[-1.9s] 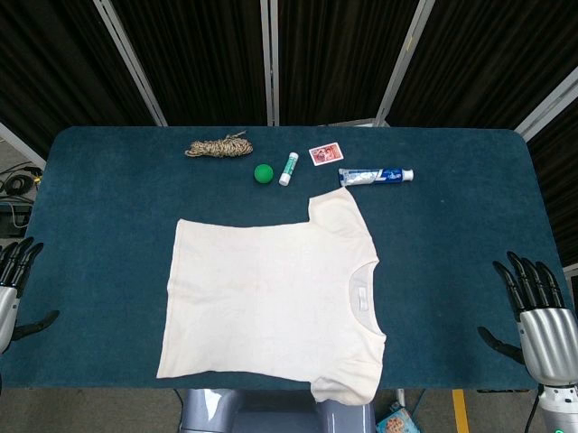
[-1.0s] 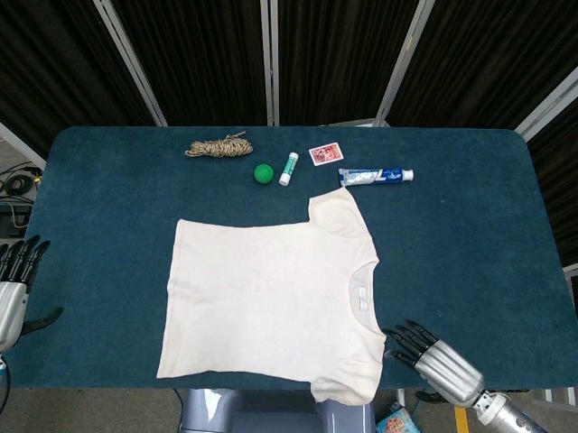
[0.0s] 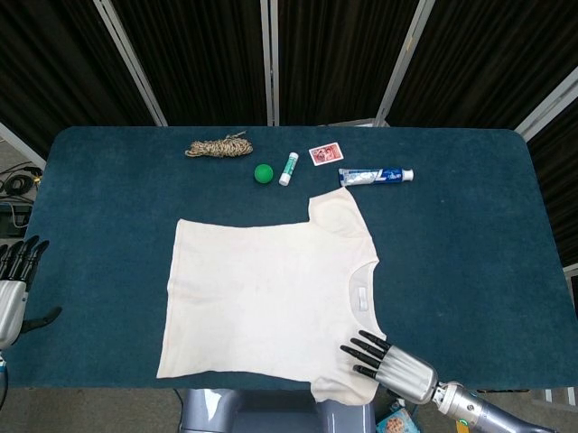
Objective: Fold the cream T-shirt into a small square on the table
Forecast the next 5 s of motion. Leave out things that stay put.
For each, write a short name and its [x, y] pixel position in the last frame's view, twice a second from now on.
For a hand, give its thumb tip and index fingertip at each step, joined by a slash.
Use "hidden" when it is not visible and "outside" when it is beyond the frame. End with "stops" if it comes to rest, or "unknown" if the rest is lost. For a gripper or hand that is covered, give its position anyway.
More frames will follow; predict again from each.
left robot hand: [61, 309]/[49, 241] [60, 308]/[46, 241] [58, 308]/[44, 241] [80, 319]/[78, 259] [131, 350]/[139, 321] [150, 371]/[161, 353] [156, 380]/[166, 365] [160, 379]/[169, 366] [164, 375]/[171, 364] [167, 371]/[172, 364] [167, 370]/[171, 364]
right robot hand: [377, 388]/[353, 368] [363, 383]/[341, 365] [360, 379]/[344, 365] [360, 377]/[351, 368] [362, 375]/[356, 370] stops

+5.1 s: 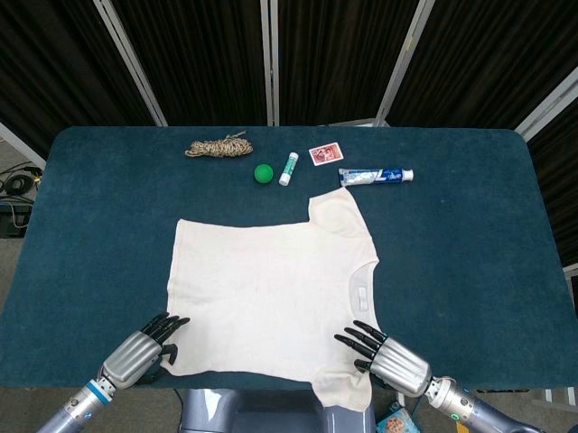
cream T-shirt: [275, 298] [275, 300] [273, 314] [272, 331] [272, 335] [273, 313] [275, 301] [274, 294] [273, 291] stops
left robot hand: [167, 370]/[171, 364] [165, 377]/[168, 373] [159, 402]/[163, 397] [155, 421]/[159, 417] [155, 424]/[160, 420] [156, 354]/[161, 347] [163, 312]/[166, 306] [163, 293]/[165, 287] [164, 283]/[166, 277] [166, 277]/[167, 271] [167, 273]/[169, 268]
right robot hand: [365, 375]/[360, 371] [367, 387]/[361, 382] [369, 413]/[363, 408] [369, 430]/[362, 428] [369, 431]/[363, 430] [376, 363]/[369, 359] [373, 312]/[367, 308] [368, 287]/[362, 281] [365, 275]/[360, 270] [361, 268]/[356, 263] [360, 257]/[355, 252]

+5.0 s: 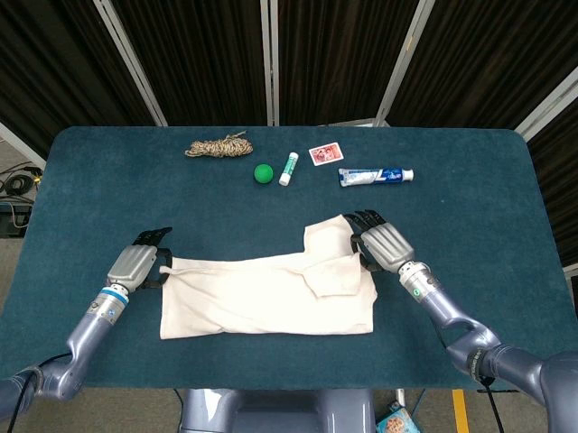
left robot hand: [167, 273]/[169, 268] [168, 272]/[170, 266] [169, 270]/[171, 264] [169, 268]/[173, 249] [160, 263]/[165, 221] [137, 258]/[140, 214] [111, 261]/[110, 214] [102, 262]/[98, 214] [99, 260]/[94, 212] [95, 258]/[89, 210] [95, 257]/[89, 210]
right robot hand: [360, 257]/[355, 252] [362, 253]/[356, 247] [362, 251]/[356, 246] [361, 250]/[355, 244] [360, 250]/[355, 244] [364, 254]/[355, 237] [372, 263]/[354, 220] [386, 251]/[367, 202] [373, 224]/[360, 189] [344, 224]/[335, 201] [335, 231]/[329, 216]

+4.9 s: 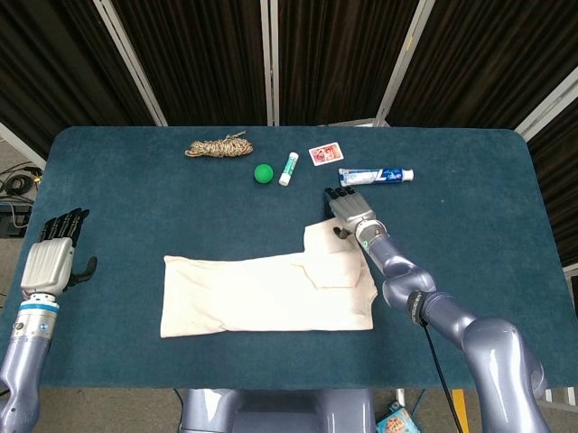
left robot hand: [95, 257]/[88, 210] [95, 257]/[89, 210] [96, 259]/[91, 211] [100, 260]/[95, 213] [102, 262]/[98, 214] [104, 264]/[101, 216] [105, 264]/[102, 217] stops
right robot hand: [335, 230]/[329, 215] [334, 234]/[329, 221] [335, 234]/[330, 223] [336, 237]/[331, 226] [343, 250]/[338, 242] [344, 265]/[336, 256] [341, 269]/[332, 260] [340, 268]/[331, 259] [338, 274]/[328, 262] [336, 282]/[316, 259] [355, 280]/[325, 245]

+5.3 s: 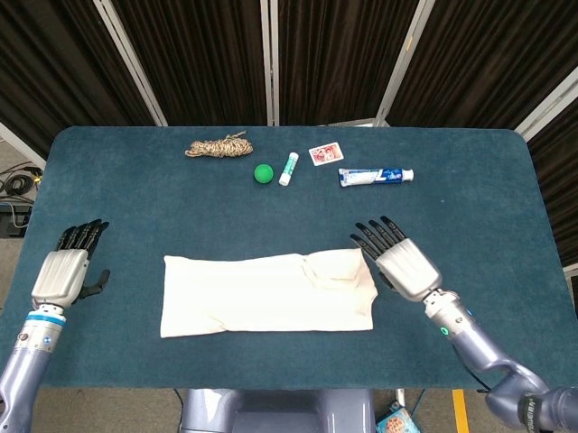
left robot hand: [107, 270]/[108, 223] [137, 290]/[152, 248] [149, 293]/[165, 272] [163, 292]/[172, 286] [170, 291]/[177, 288] [172, 292]/[180, 289] [174, 292]/[182, 290] [177, 294]/[183, 292] [180, 295]/[185, 294] [180, 294]/[186, 293] [174, 292]/[179, 292]
right robot hand: [379, 274]/[350, 236] [438, 287]/[433, 226] [446, 287]/[452, 226] [449, 284]/[457, 223] [450, 283]/[460, 221] stops

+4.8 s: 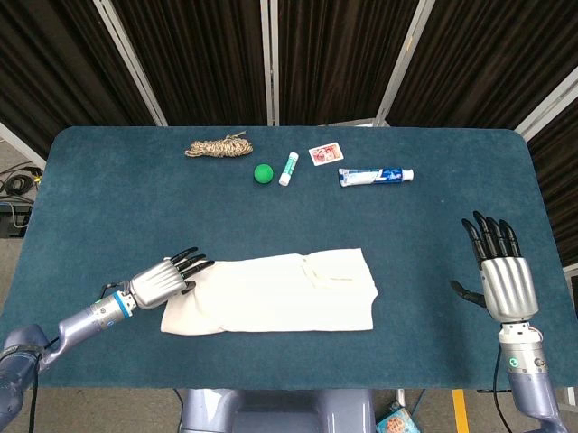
cream T-shirt: [269, 293] [268, 293] [260, 293] [228, 295] [190, 296] [210, 296] [223, 296] [232, 295] [236, 295] stops
left robot hand: [178, 293]/[183, 292] [169, 291]/[173, 290] [158, 293]/[163, 292] [125, 293]/[129, 291] [86, 292]/[90, 290] [135, 273]/[140, 270] [178, 272]/[183, 270] [213, 272]/[219, 271] [237, 278]/[242, 276] [253, 283]/[259, 281] [267, 290]/[274, 289]
right robot hand: [451, 281]/[462, 219] [451, 282]/[461, 220] [450, 282]/[461, 220] [449, 282]/[459, 221] [449, 283]/[458, 221] [450, 282]/[461, 220] [454, 280]/[468, 217] [458, 279]/[474, 216] [462, 276]/[480, 213] stops

